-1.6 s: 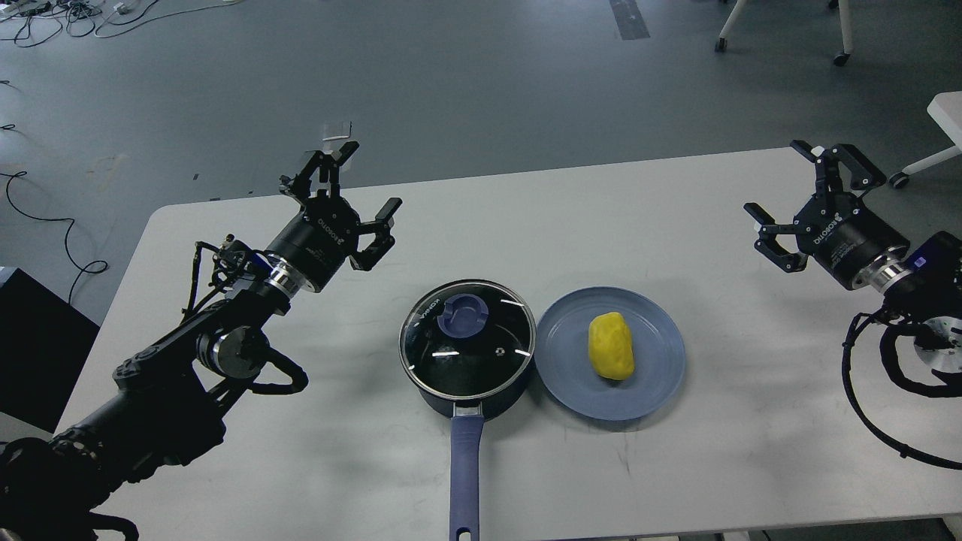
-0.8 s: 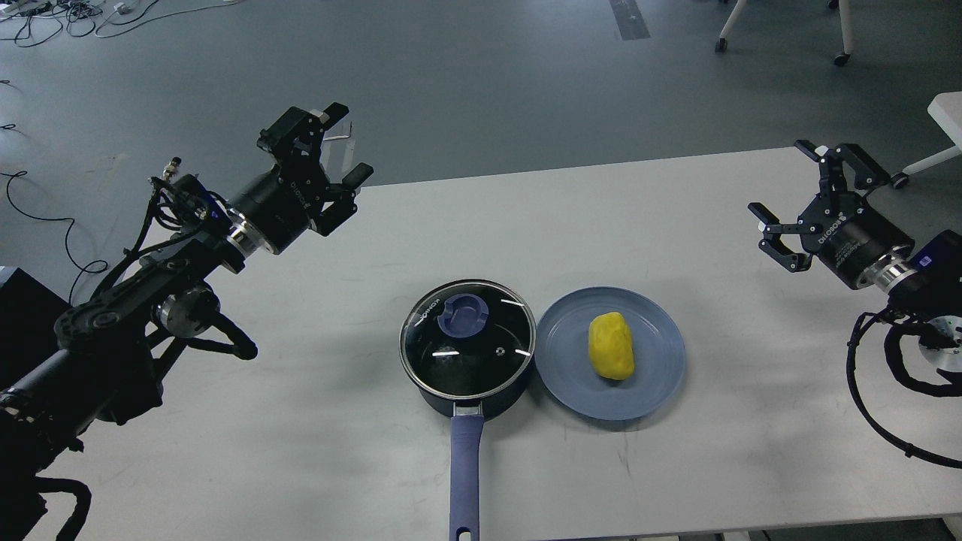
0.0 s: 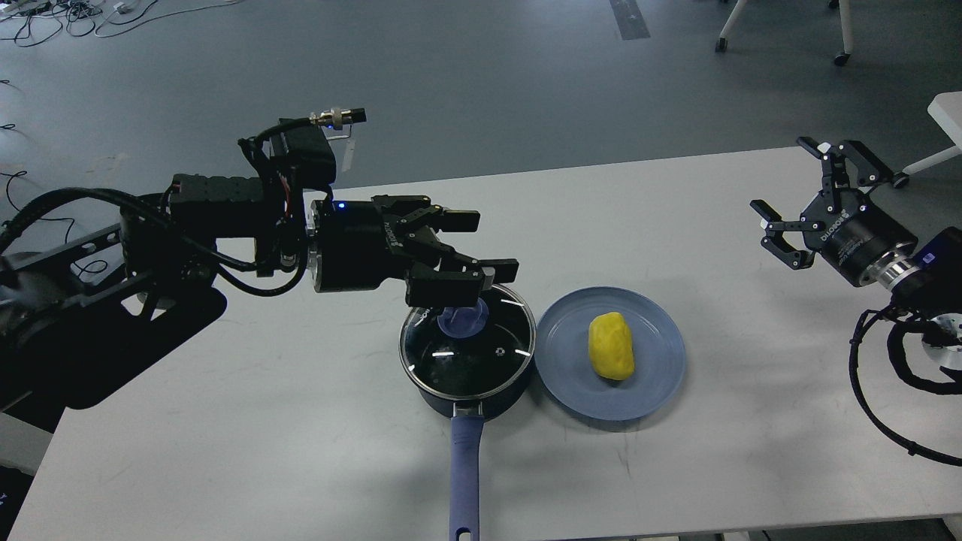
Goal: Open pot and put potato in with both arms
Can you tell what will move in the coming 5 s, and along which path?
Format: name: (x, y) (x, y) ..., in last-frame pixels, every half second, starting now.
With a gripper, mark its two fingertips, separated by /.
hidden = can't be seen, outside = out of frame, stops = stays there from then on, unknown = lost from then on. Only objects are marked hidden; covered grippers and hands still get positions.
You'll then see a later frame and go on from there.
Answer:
glass lid with blue knob: (467, 338) (467, 338) (467, 338) (467, 338) (465, 321) (408, 304) (327, 309) (290, 346) (270, 358) stops
robot's left gripper: (516, 275)/(481, 229) (511, 322)/(481, 271) (492, 333)/(462, 285) (490, 339)/(465, 299) (487, 328)/(475, 309) (433, 274)/(419, 257) (344, 298)/(327, 284) (304, 332)/(285, 319) (290, 348)/(260, 332) (293, 356)/(250, 333) (289, 350)/(265, 339)

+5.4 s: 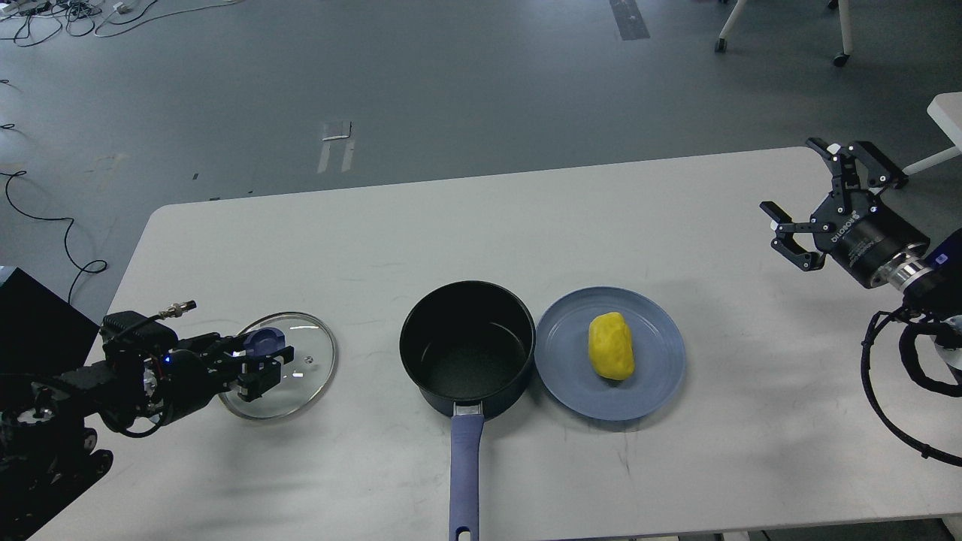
yellow potato: (610, 346) (610, 346) (610, 346) (610, 346) (610, 346) (610, 346) (610, 346) (610, 346) (610, 349) (617, 326) (548, 263)
robot's left gripper: (286, 347)/(277, 343) (295, 350)/(252, 333) (288, 232)/(250, 236) (275, 86)/(280, 138) (293, 85)/(299, 137) (289, 77)/(297, 130) stops
robot's right gripper: (807, 146)/(765, 204) (807, 147)/(764, 204) (818, 122)/(778, 184) (695, 141)/(718, 168) (635, 274)/(673, 252) (613, 327)/(649, 297) (600, 347)/(635, 315) (598, 354)/(632, 323) (599, 356)/(618, 339) (607, 339)/(617, 330) (570, 247)/(582, 239)

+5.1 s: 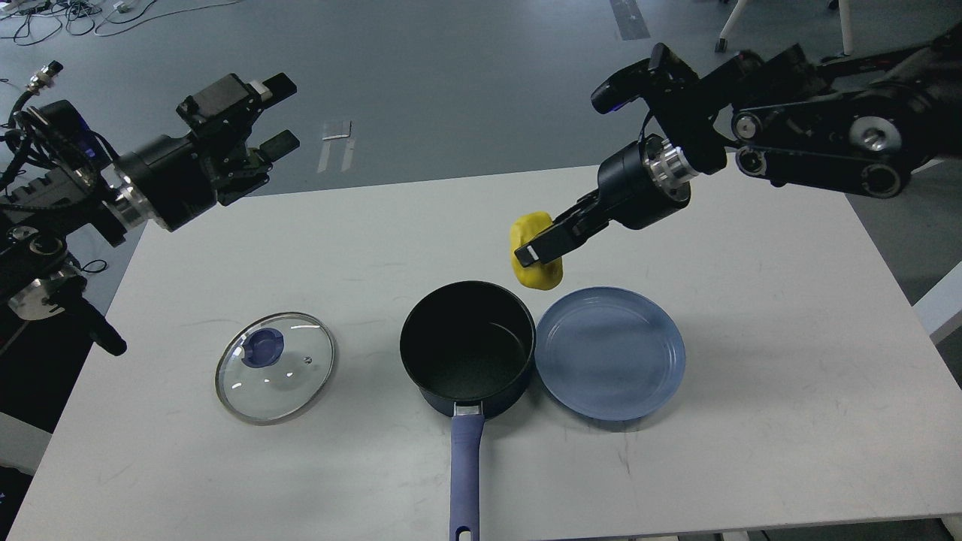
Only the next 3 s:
yellow potato: (535, 251) (491, 295) (464, 334) (472, 352) (450, 349) (467, 372) (458, 368)
robot's left gripper: (284, 78)/(292, 131) (282, 73)/(291, 127) (283, 76)/(292, 129) (282, 76)/(291, 129) (283, 76)/(292, 130) (293, 85)/(304, 139) (269, 102)/(303, 160)
robot's right gripper: (542, 251)/(553, 242) (458, 311)/(471, 301) (454, 338)/(472, 322) (456, 344)/(493, 310) (454, 190)/(501, 174) outside/(675, 39) (788, 87)/(753, 152)

